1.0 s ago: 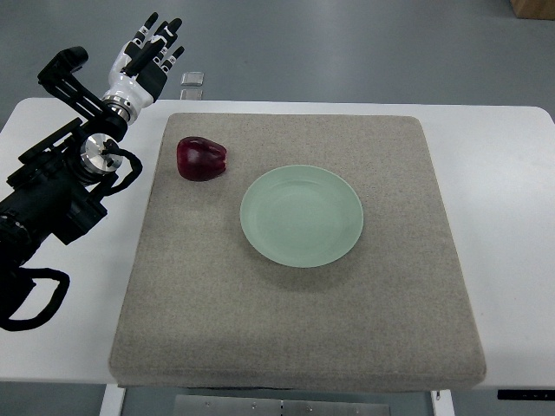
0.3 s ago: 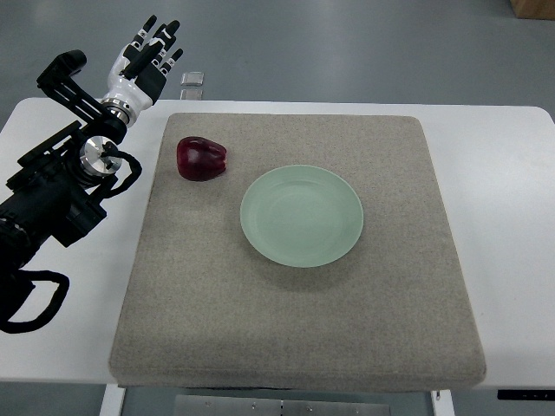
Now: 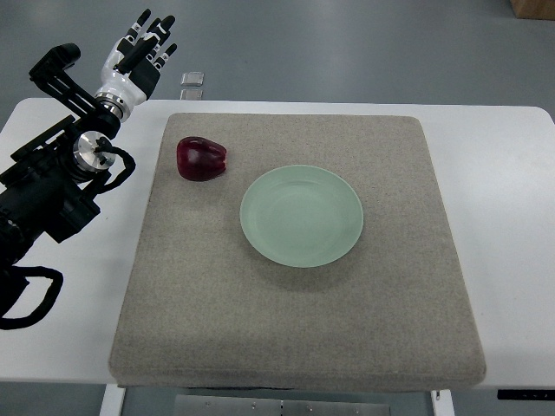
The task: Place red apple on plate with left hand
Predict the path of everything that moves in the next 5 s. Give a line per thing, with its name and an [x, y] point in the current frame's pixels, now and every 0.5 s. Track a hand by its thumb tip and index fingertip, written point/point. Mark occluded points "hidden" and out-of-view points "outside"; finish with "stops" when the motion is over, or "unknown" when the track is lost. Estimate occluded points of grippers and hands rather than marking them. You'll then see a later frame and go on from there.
dark red apple: [202, 159] [202, 159] [202, 159] [202, 158] [201, 158] [201, 158] [202, 157] [202, 156] [200, 153] [234, 148] [275, 168]
black and white robot left hand: [171, 17]/[147, 11] [190, 36]/[163, 9] [205, 55]/[184, 10] [202, 96]/[200, 47] [200, 137]/[215, 85] [198, 179]/[231, 123] [200, 179]/[229, 132] [202, 180]/[227, 142] [202, 177]/[224, 144] [234, 175]/[259, 141] [272, 189]/[303, 154]

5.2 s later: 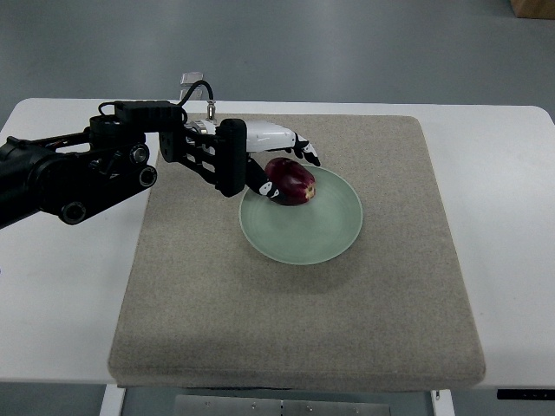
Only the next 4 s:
dark red apple: [290, 181] [299, 185] stops
black and white robot left hand: [284, 199]/[318, 164] [292, 201]/[333, 158] [271, 166]/[308, 104] [250, 121]/[267, 51] [231, 87]/[230, 40] [212, 54]/[194, 29] [198, 29]/[170, 20] [190, 21]/[168, 14] [190, 21]/[169, 14]

